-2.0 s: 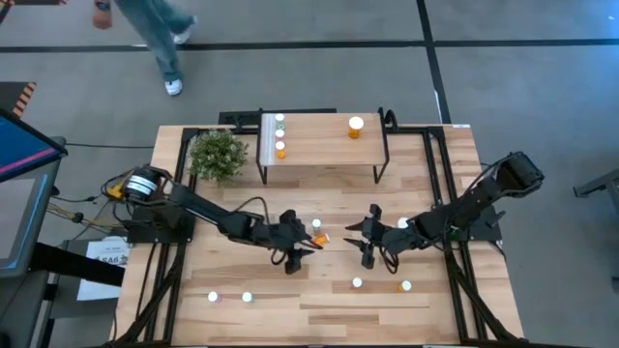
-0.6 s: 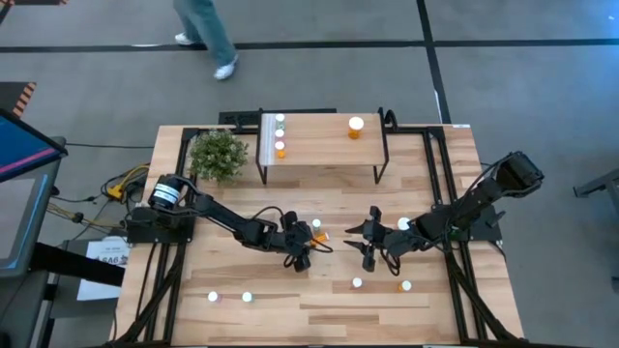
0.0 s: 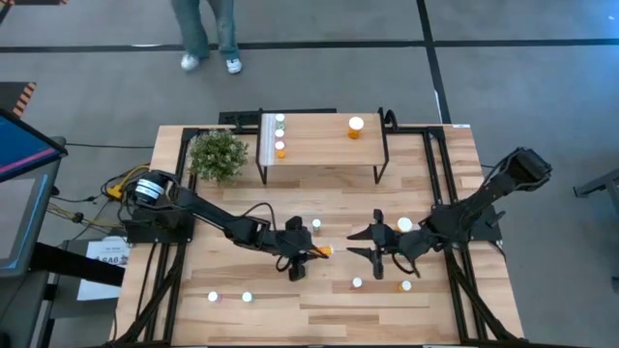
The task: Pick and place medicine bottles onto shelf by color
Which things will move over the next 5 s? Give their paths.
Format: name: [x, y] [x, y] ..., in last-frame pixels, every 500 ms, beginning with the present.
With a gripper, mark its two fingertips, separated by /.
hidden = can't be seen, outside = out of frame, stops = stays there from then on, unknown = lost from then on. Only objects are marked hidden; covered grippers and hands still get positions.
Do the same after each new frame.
small orange medicine bottle: [324, 251] [334, 247] [335, 220] [335, 212] [336, 214] [337, 213] [338, 213] [337, 213] [337, 213] [336, 207] [339, 186]
robot's left gripper: [318, 250]/[319, 256] [330, 246]/[329, 252] [333, 218]/[331, 225] [333, 213]/[331, 220] [334, 214]/[332, 221] [334, 215]/[333, 221] [335, 214]/[333, 220] [335, 214]/[333, 220] [335, 214]/[333, 220] [336, 209]/[334, 221] [333, 200]/[333, 214]
robot's right gripper: [347, 249]/[348, 239] [357, 264]/[355, 252] [357, 253]/[356, 240] [347, 218]/[349, 206] [346, 224]/[347, 211] [345, 216]/[346, 203] [345, 217]/[344, 204] [345, 215]/[344, 206] [344, 215]/[344, 207] [344, 214]/[344, 205] [340, 188]/[342, 181]

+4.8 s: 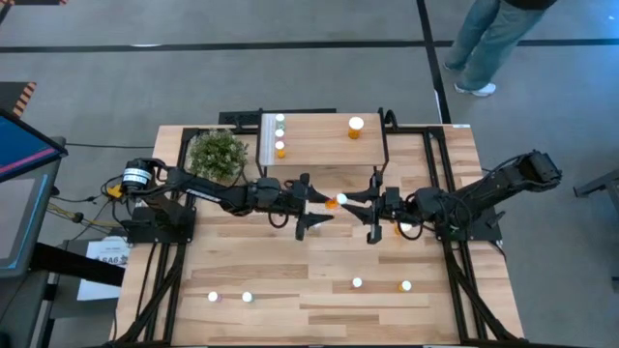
small orange medicine bottle: [336, 201] [343, 163] [352, 153] [356, 147] stops
robot's right gripper: [342, 202]/[343, 194] [346, 164]/[350, 159] [354, 150]/[359, 146] [353, 148]/[359, 143] [351, 150]/[360, 143] [358, 156]/[367, 147] [384, 199]/[389, 190] [385, 228]/[389, 219] [394, 225]/[399, 215] [404, 227]/[410, 217] [403, 226]/[409, 216]

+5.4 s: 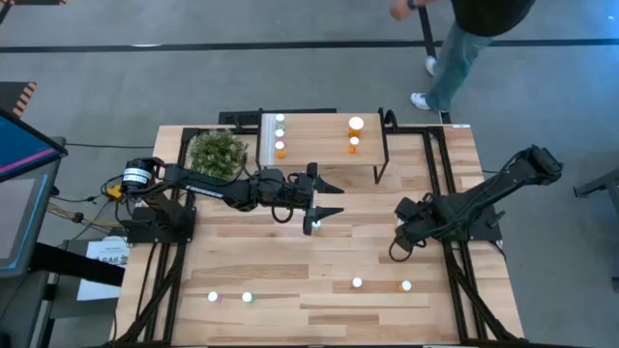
large orange medicine bottle: [402, 226] hidden hidden hidden hidden [361, 163] [360, 124] [369, 130] hidden hidden hidden
robot's left gripper: [344, 192]/[344, 209] [344, 194]/[343, 210] [343, 195]/[343, 211] [343, 196]/[343, 212] [330, 191]/[329, 208] [319, 190]/[318, 206] [317, 191]/[317, 207] [315, 189]/[315, 206] [290, 178]/[290, 191] [290, 183]/[289, 196] [290, 184]/[289, 196]
robot's right gripper: [403, 227]/[412, 214] [400, 228]/[409, 215] [400, 228]/[410, 215] [402, 227]/[409, 218] [386, 221]/[393, 210] [363, 169]/[371, 158] [360, 127]/[368, 117] [370, 135]/[378, 124] [369, 144]/[375, 133] stops

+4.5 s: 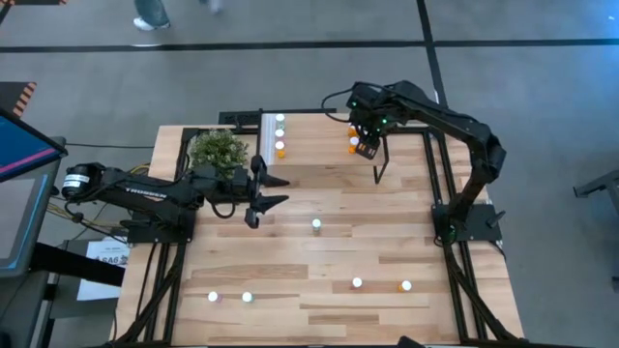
robot's left gripper: [290, 183]/[289, 196] [290, 184]/[289, 196] [290, 185]/[288, 197] [290, 185]/[288, 197] [290, 185]/[288, 197] [290, 185]/[288, 197] [290, 185]/[288, 197] [290, 185]/[288, 197] [290, 185]/[288, 197] [290, 185]/[288, 197] [300, 197]/[300, 209]
robot's right gripper: [368, 144]/[374, 133] [365, 145]/[372, 134] [364, 146]/[371, 135] [366, 147]/[373, 136] [365, 146]/[372, 135] [366, 152]/[373, 139] [365, 152]/[373, 139] [367, 153]/[377, 135] [382, 140]/[396, 120] [382, 203]/[384, 181] [371, 245]/[366, 220]

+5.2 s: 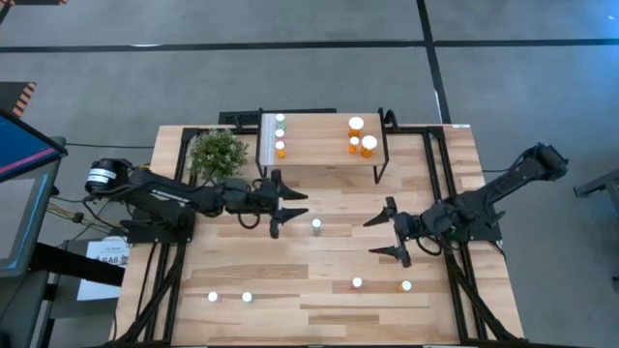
small green medicine bottle: [316, 226] [316, 226] [316, 226] [316, 226] [316, 226] [316, 226] [318, 222] [323, 210] [328, 199] [324, 167] [311, 124]
robot's left gripper: [308, 198]/[308, 209] [313, 196]/[314, 206] [312, 210]/[312, 221] [306, 210]/[308, 220] [312, 217]/[315, 227] [314, 217]/[317, 227] [319, 221]/[322, 230] [321, 223]/[323, 229] [326, 210]/[328, 215] [321, 155]/[325, 160] [305, 115]/[311, 118]
robot's right gripper: [369, 250]/[364, 225] [355, 236]/[355, 211] [365, 245]/[359, 219] [361, 237]/[357, 212] stops

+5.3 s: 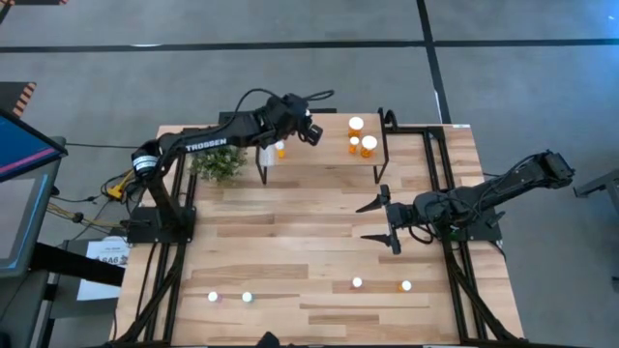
robot's left gripper: [304, 112]/[309, 115] [310, 109]/[313, 113] [308, 113]/[310, 119] [309, 118]/[311, 124] [309, 118]/[311, 125] [308, 116]/[311, 125] [309, 115]/[313, 127] [309, 102]/[313, 115] [299, 149]/[300, 161] [262, 207]/[264, 220] [230, 256]/[233, 267]

